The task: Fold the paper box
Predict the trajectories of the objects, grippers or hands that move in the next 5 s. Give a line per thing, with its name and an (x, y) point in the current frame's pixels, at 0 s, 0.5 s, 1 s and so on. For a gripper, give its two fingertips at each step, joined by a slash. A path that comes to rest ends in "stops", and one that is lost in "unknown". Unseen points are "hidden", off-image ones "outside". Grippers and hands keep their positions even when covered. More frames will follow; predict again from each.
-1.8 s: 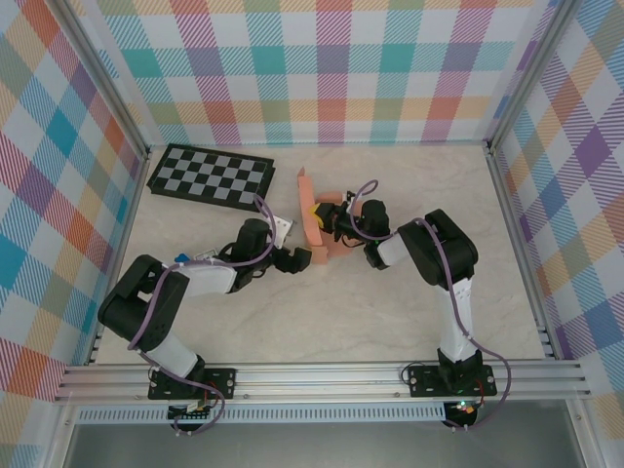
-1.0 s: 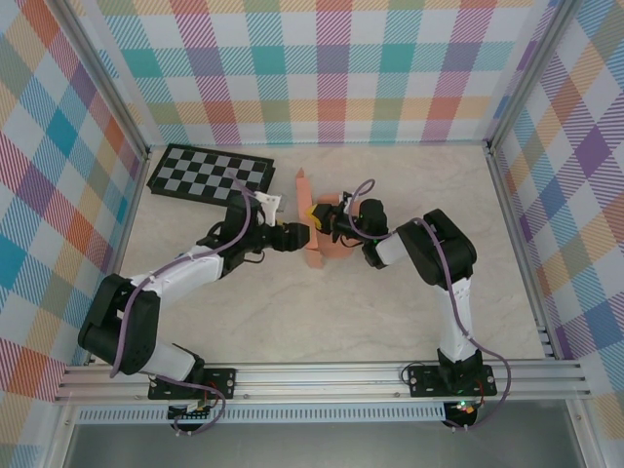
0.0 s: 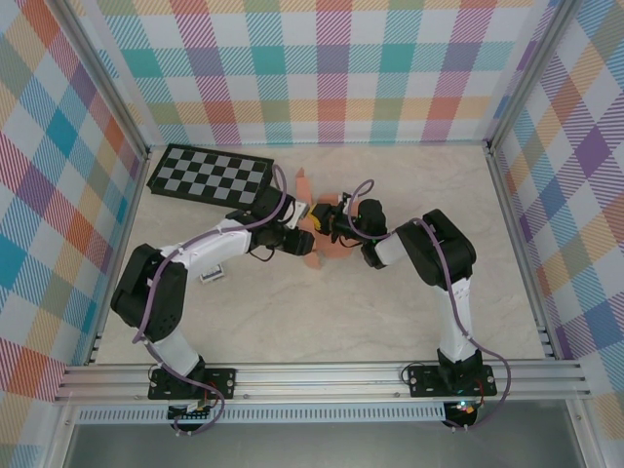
salmon paper box: (322, 221) (321, 221) (320, 222) (319, 222) (321, 222) (323, 222) (327, 226) (330, 232) (340, 239) (351, 246) (359, 244)
robot's left gripper: (295, 240)/(310, 245) (290, 235)/(308, 243) (287, 233)/(310, 245) (280, 245)/(301, 266) (285, 241)/(307, 260) (294, 228)/(317, 246) (296, 228)/(319, 244) (300, 232)/(318, 246) (298, 231)/(315, 245) (302, 229)/(318, 243) (303, 227)/(318, 240)
robot's right gripper: (307, 211)/(307, 214) (304, 213)/(304, 215) (303, 214)/(303, 215) (304, 214)/(304, 215) (304, 215)/(304, 216) (305, 216)/(305, 216) (306, 219)/(306, 220) (307, 219)/(307, 224) (329, 216)/(329, 225) (339, 221)/(343, 232) (355, 214)/(367, 223)

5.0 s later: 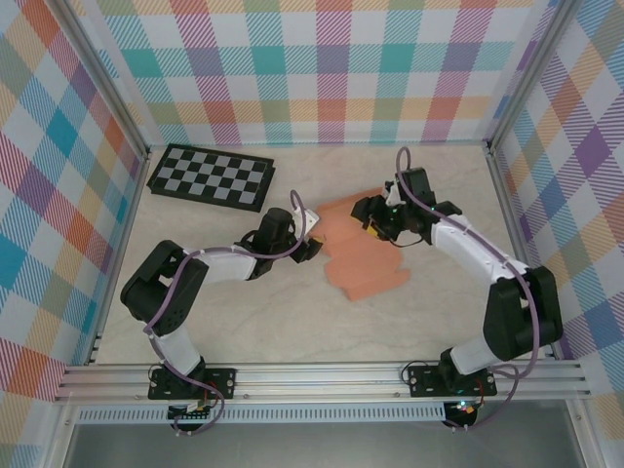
salmon paper box: (359, 244) (358, 244) (357, 244) (352, 243) (343, 242) (340, 242) (338, 242) (343, 252) (352, 263) (350, 255) (349, 261)
robot's left gripper: (303, 227)/(318, 240) (303, 227)/(318, 241) (287, 219)/(306, 228) (271, 232)/(291, 237) (259, 239)/(282, 240) (251, 226)/(275, 227) (270, 229)/(288, 239) (269, 215)/(287, 229) (286, 210)/(302, 229) (271, 207)/(288, 228) (264, 204)/(282, 224)
robot's right gripper: (352, 215)/(364, 226) (366, 207)/(381, 194) (352, 197)/(352, 176) (347, 203)/(345, 187) (341, 196)/(341, 195) (337, 212)/(337, 212) (339, 201)/(339, 201) (347, 212)/(347, 211) (350, 226)/(350, 226) (355, 221)/(355, 221) (354, 224)/(354, 223)

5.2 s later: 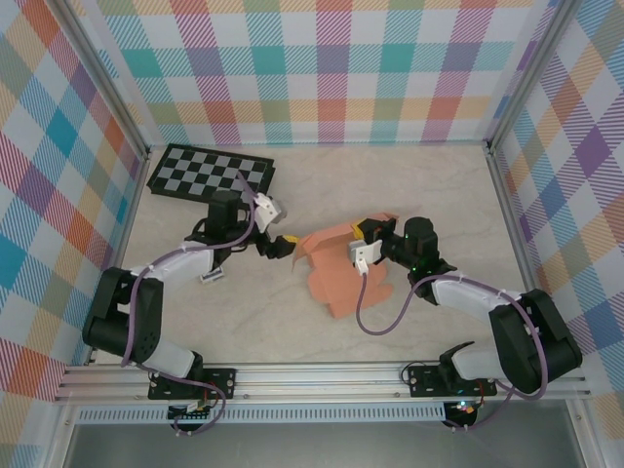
salmon paper box: (348, 263) (354, 271) (361, 278) (362, 281) (356, 274) (353, 277) (347, 280) stops
robot's left gripper: (286, 216)/(299, 239) (310, 239)/(319, 264) (317, 248)/(325, 272) (321, 253)/(329, 277) (319, 251)/(326, 269) (318, 256)/(326, 272) (316, 252)/(323, 265) (316, 248)/(323, 260) stops
robot's right gripper: (353, 226)/(353, 225) (352, 230)/(352, 230) (355, 242)/(355, 242) (355, 240)/(355, 240) (348, 238)/(348, 237) (347, 244)/(347, 243) (352, 263)/(351, 252) (355, 279)/(356, 242) (360, 213)/(384, 191) (343, 239)/(357, 226) (339, 255)/(352, 242)

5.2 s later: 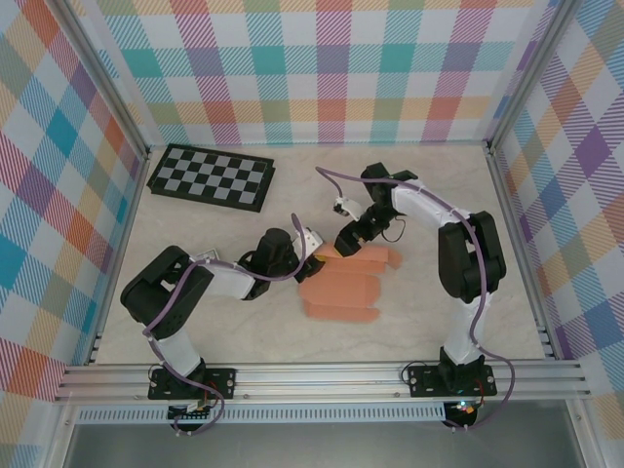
salmon paper box: (346, 281) (343, 279) (330, 280) (327, 276) (329, 273) stops
robot's left gripper: (316, 248)/(324, 258) (313, 246)/(320, 253) (309, 242)/(313, 245) (307, 238)/(309, 239) (311, 234)/(313, 235) (309, 239)/(313, 242) (309, 239)/(310, 240) (308, 236)/(309, 237) (295, 238)/(310, 248) (272, 222)/(296, 231) (216, 232)/(249, 226)
robot's right gripper: (338, 254)/(352, 242) (336, 250)/(352, 242) (336, 242)/(357, 239) (355, 228)/(382, 228) (349, 225)/(373, 223) (333, 245)/(353, 242) (331, 241)/(349, 238) (331, 243)/(350, 242) (337, 232)/(358, 232) (351, 228)/(375, 219) (323, 242)/(342, 225)

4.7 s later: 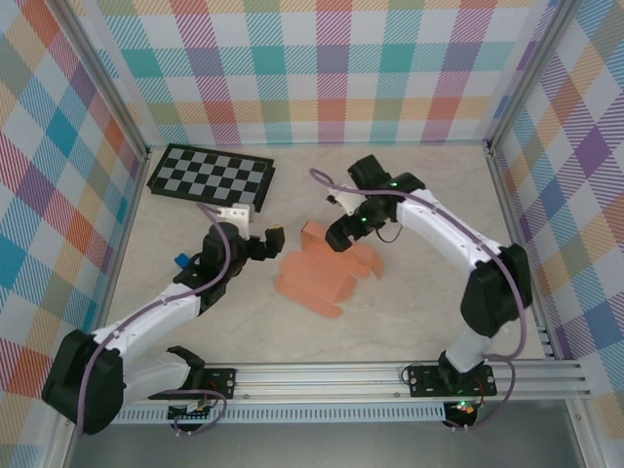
salmon paper box: (327, 269) (327, 269) (327, 269) (331, 277) (333, 280) (332, 280) (328, 278) (329, 269) (332, 262) (334, 258) (332, 256)
robot's left gripper: (245, 224)/(278, 227) (220, 235)/(252, 229) (224, 239)/(255, 233) (226, 243)/(257, 235) (226, 242)/(256, 234) (225, 246)/(255, 237) (224, 245)/(254, 235) (224, 241)/(253, 231) (252, 243)/(275, 232) (288, 249)/(308, 243) (282, 256)/(303, 250)
robot's right gripper: (334, 242)/(356, 224) (323, 248)/(341, 230) (325, 256)/(338, 240) (336, 257)/(345, 242) (331, 261)/(341, 245) (331, 263)/(342, 248) (329, 253)/(338, 245) (337, 246)/(348, 244) (347, 247)/(359, 250) (343, 243)/(355, 248) (345, 241)/(357, 245)

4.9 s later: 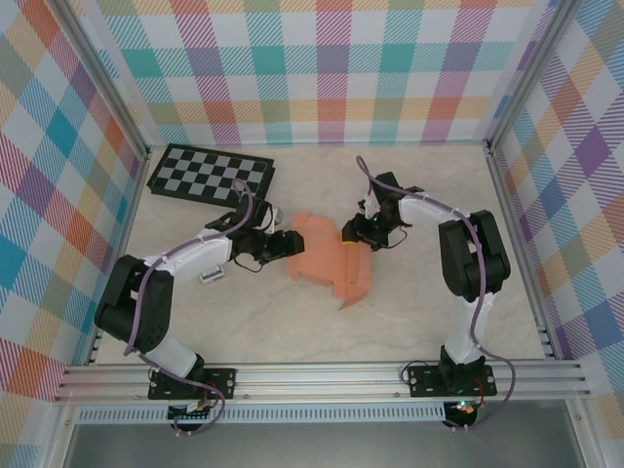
salmon paper box: (331, 257) (334, 251) (343, 281) (347, 280) stops
robot's left gripper: (284, 255)/(303, 249) (246, 234)/(270, 221) (224, 246)/(247, 230) (259, 213)/(283, 210) (293, 238)/(316, 234) (299, 237)/(314, 250) (300, 251)/(313, 268) (295, 227)/(303, 253) (296, 242)/(299, 267) (292, 240)/(296, 262) (308, 248)/(309, 271)
robot's right gripper: (343, 242)/(356, 247) (346, 229)/(358, 227) (328, 254)/(334, 238) (338, 233)/(355, 214) (390, 265)/(409, 277) (410, 235)/(423, 248) (408, 236)/(421, 247) (351, 255)/(362, 237) (339, 253)/(339, 232) (341, 258)/(340, 241) (343, 260)/(342, 247)

